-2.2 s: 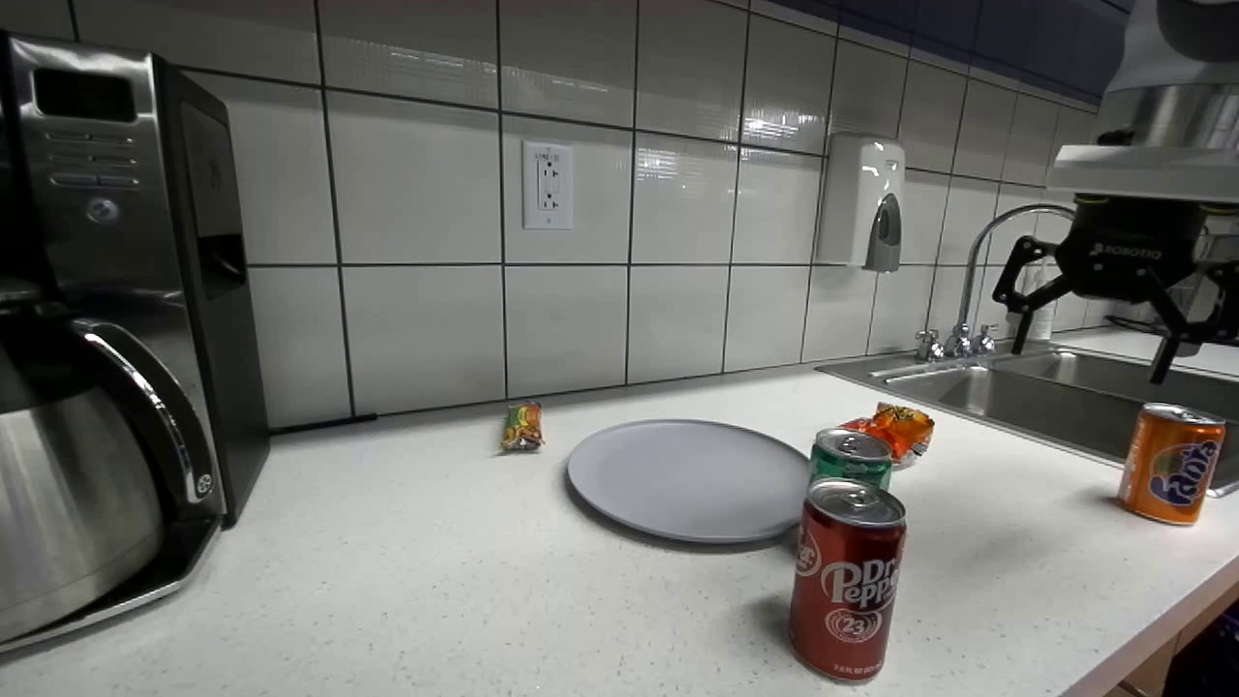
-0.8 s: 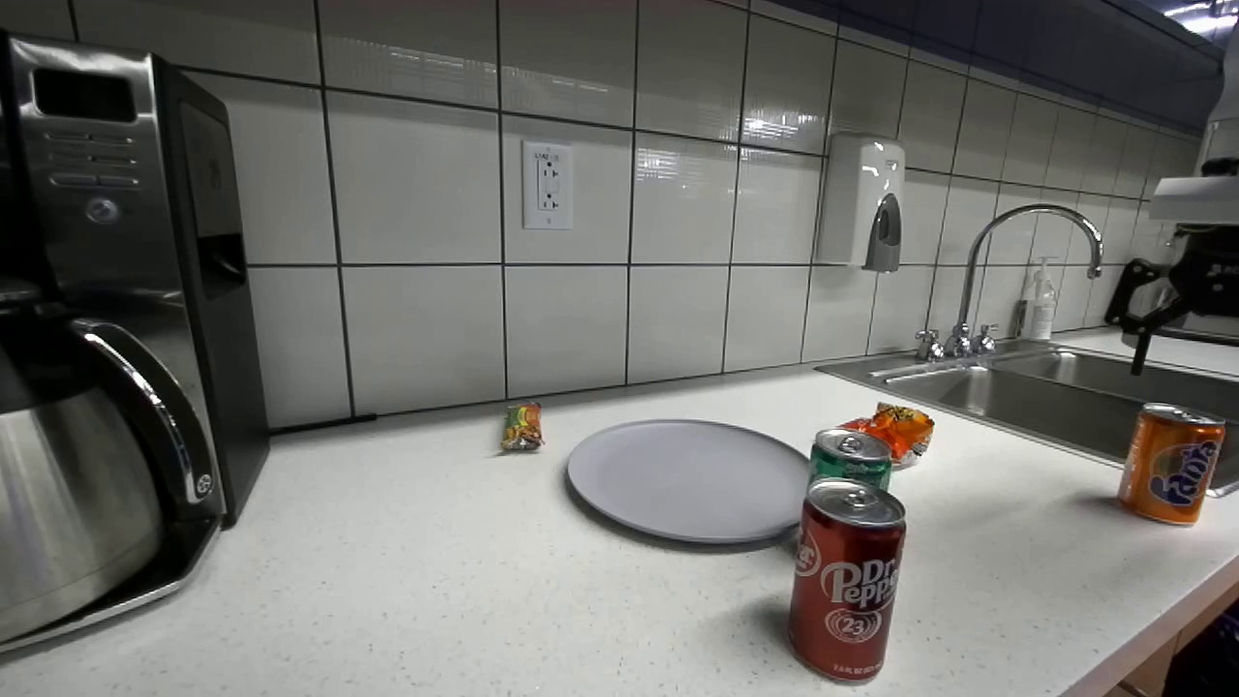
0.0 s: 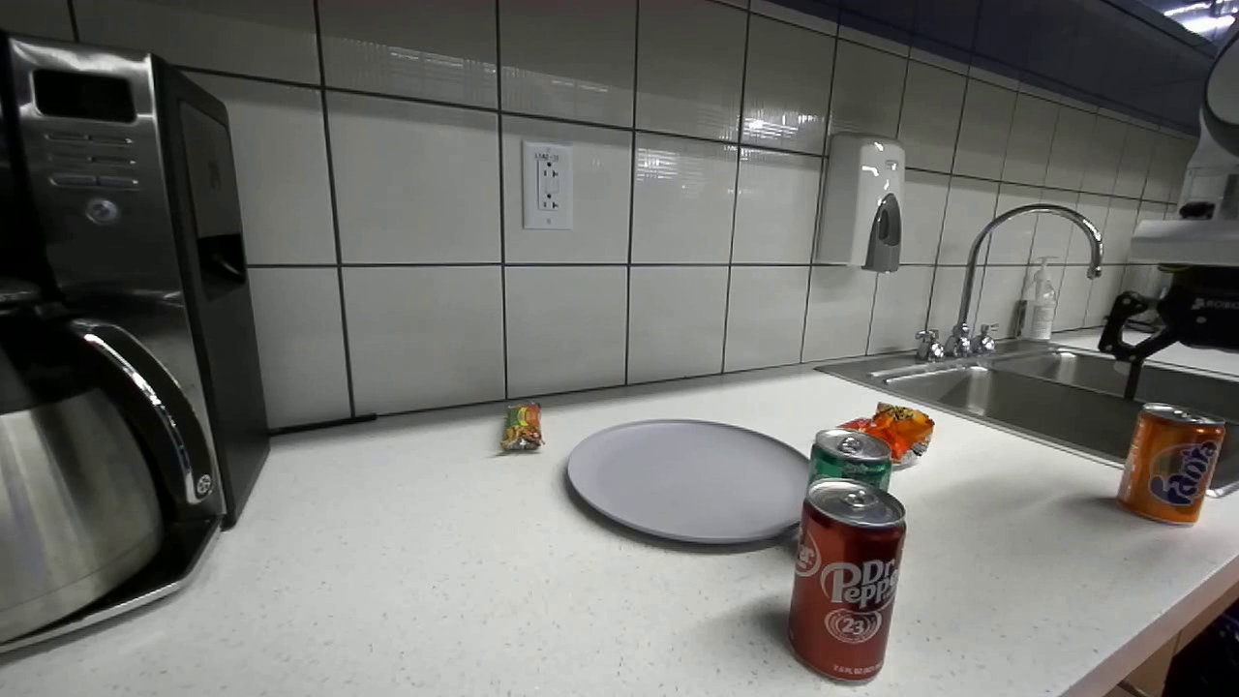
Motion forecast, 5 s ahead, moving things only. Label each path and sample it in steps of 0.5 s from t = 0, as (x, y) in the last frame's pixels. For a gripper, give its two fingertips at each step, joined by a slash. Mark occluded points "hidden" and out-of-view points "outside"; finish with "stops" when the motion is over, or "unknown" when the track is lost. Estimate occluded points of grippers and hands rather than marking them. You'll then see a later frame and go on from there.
orange Fanta can: (1171, 463) (1171, 463) (1172, 463) (1175, 464) (1158, 457) (1104, 427) (1049, 397) (986, 375) (923, 366) (866, 364) (820, 368)
gripper: outside/(1136, 400) outside/(1124, 413) outside/(1120, 425) (1230, 453)/(1143, 438) (1212, 444)/(1127, 429) (1155, 411)/(1076, 398) (1093, 384)/(1021, 372) (1025, 361)/(960, 351) (956, 350)/(896, 342) (894, 347)/(837, 341) (847, 349)/(791, 344)

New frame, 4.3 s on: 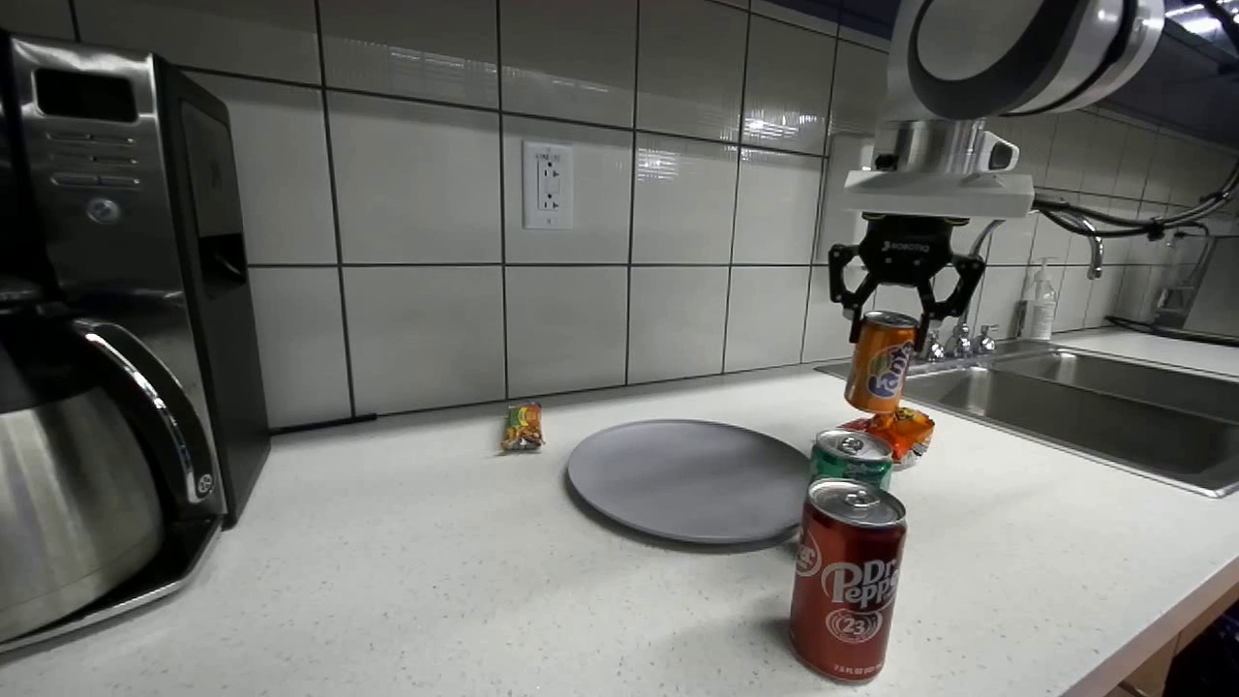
orange Fanta can: (881, 362) (835, 367) (790, 371) (761, 381) (734, 392) (715, 402) (712, 412) stops
gripper: (914, 348)/(856, 341) (861, 347)/(805, 342) (820, 354)/(764, 350) (778, 360)/(725, 357) (753, 372)/(701, 370) (742, 384)/(691, 383) (749, 374)/(679, 372) (748, 353)/(673, 349) (764, 345)/(683, 342) (795, 350)/(708, 353) (825, 361)/(731, 368)

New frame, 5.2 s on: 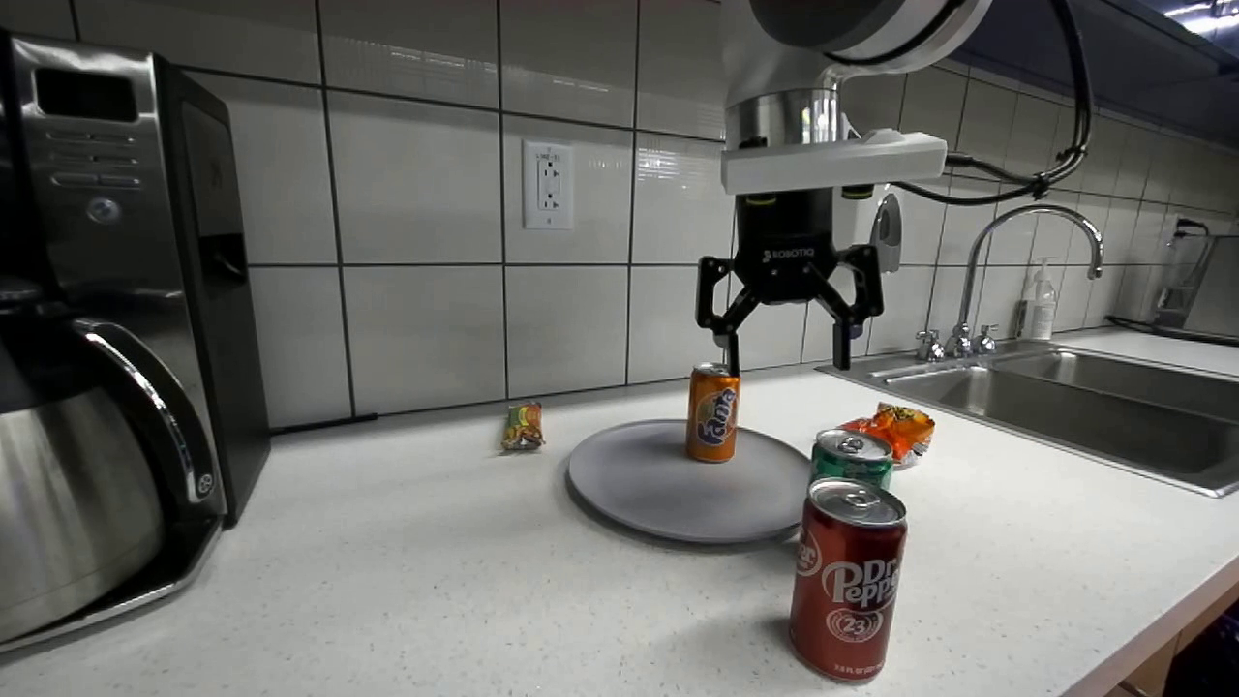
green soda can: (844, 503) (844, 503) (844, 503) (844, 503) (844, 503) (845, 503) (846, 501) (835, 469) (805, 427) (760, 407) (712, 407)
gripper: (835, 367)/(738, 375) (854, 391)/(753, 401) (853, 414)/(753, 422) (867, 443)/(767, 452) (884, 459)/(782, 468) (894, 472)/(795, 480) (880, 484)/(811, 489) (870, 456)/(801, 459) (840, 413)/(774, 414) (789, 393)/(729, 395) (739, 394)/(684, 397)

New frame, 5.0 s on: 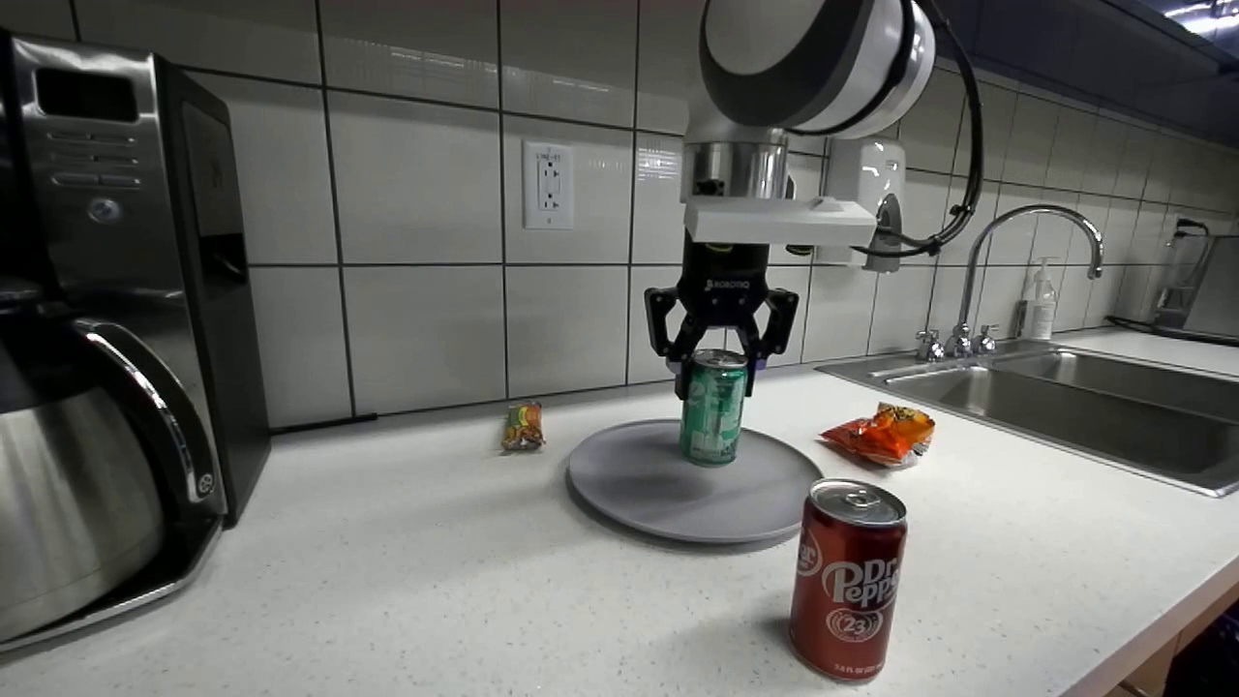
green soda can: (712, 407) (671, 408) (658, 414) (648, 421) (639, 426) stops
gripper: (739, 394)/(684, 397) (694, 395)/(642, 400) (672, 404)/(621, 410) (670, 392)/(598, 399) (665, 385)/(588, 392) (691, 385)/(611, 394) (725, 405)/(639, 416) (753, 422)/(662, 437) (776, 453)/(680, 471) (801, 478)/(701, 497) (826, 493)/(720, 512)

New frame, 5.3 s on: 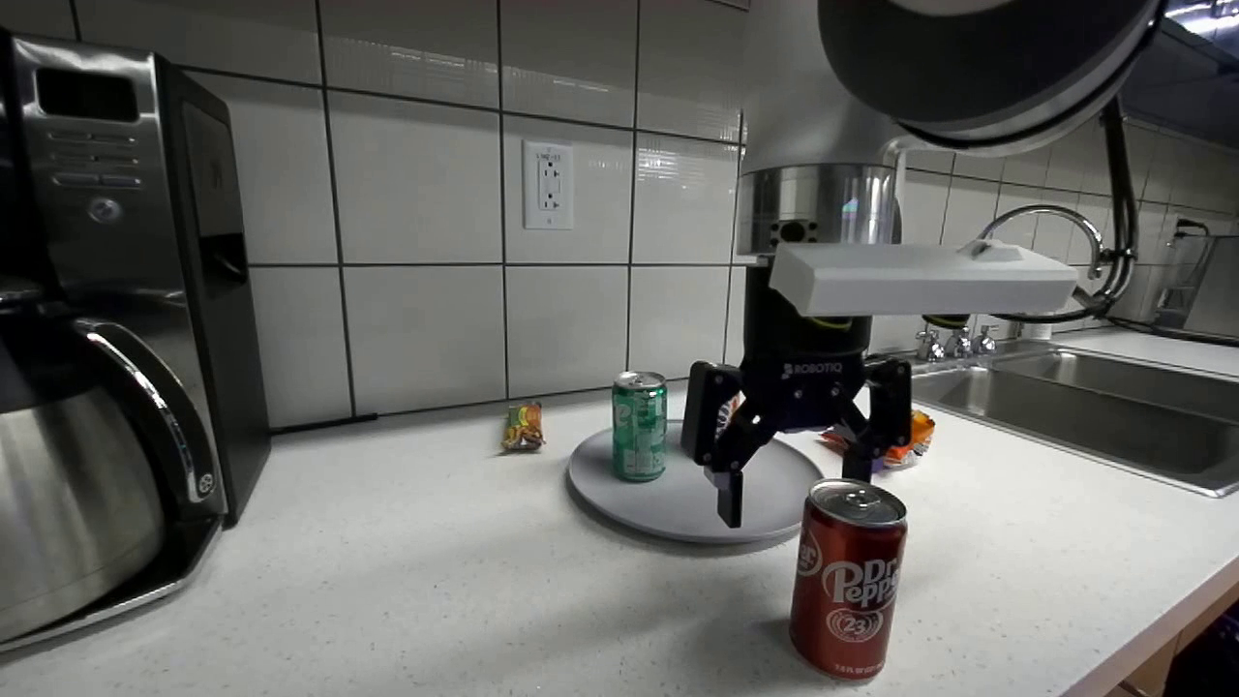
dark red Dr Pepper can: (846, 579) (846, 579) (846, 579) (846, 578) (846, 577) (834, 536) (813, 481) (791, 445) (762, 434) (743, 439) (737, 444)
gripper: (844, 503)/(734, 520) (890, 512)/(774, 529) (906, 513)/(788, 530) (899, 523)/(794, 539) (885, 534)/(805, 546) (874, 497)/(796, 505) (850, 447)/(776, 449) (829, 412)/(760, 413) (793, 409)/(732, 411) (772, 416)/(714, 417) (769, 417)/(708, 418)

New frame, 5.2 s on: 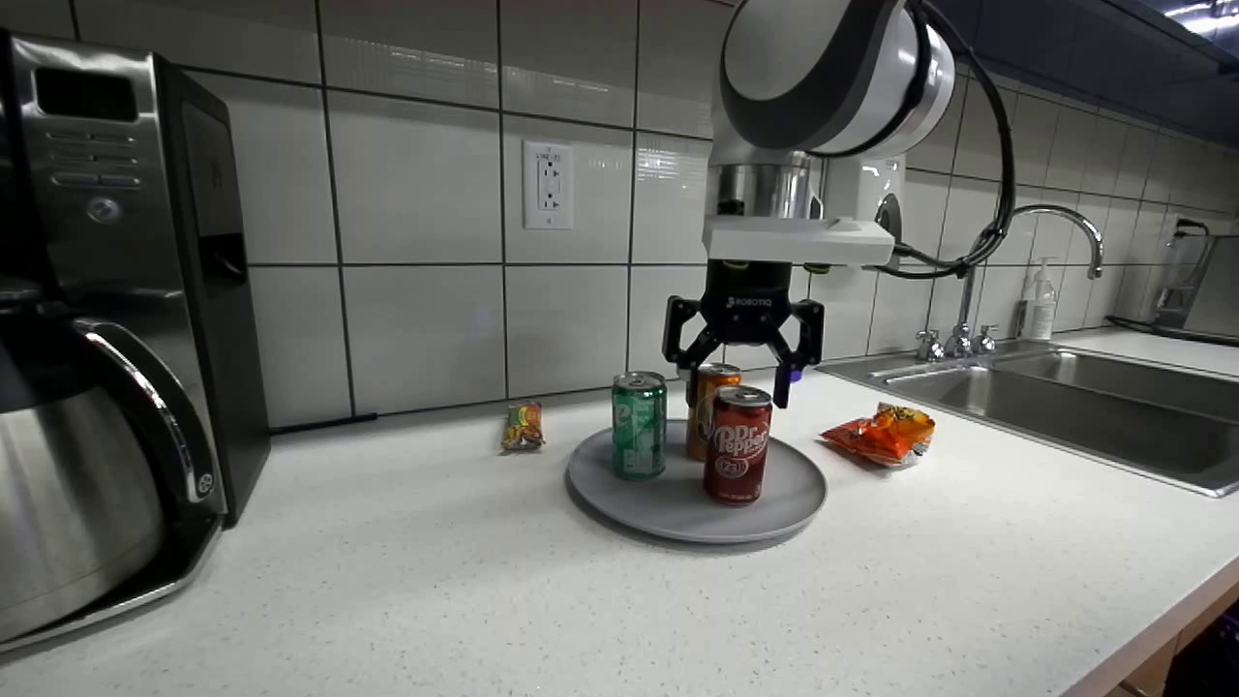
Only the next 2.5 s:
gripper: (774, 405)/(696, 406) (768, 385)/(683, 386) (789, 358)/(704, 362) (825, 345)/(732, 350) (866, 339)/(763, 347) unknown

